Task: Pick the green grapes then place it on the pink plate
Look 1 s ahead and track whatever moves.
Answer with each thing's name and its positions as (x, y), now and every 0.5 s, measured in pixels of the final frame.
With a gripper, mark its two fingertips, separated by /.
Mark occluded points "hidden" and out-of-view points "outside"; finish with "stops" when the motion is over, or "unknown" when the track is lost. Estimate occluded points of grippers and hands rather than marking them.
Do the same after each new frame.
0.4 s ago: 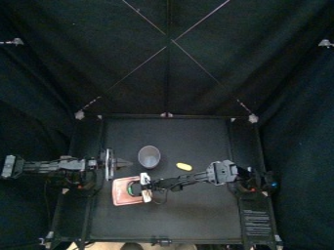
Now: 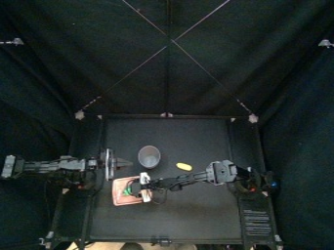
right gripper: (127, 185)/(129, 194) (132, 181)/(134, 192) (151, 175)/(150, 189)

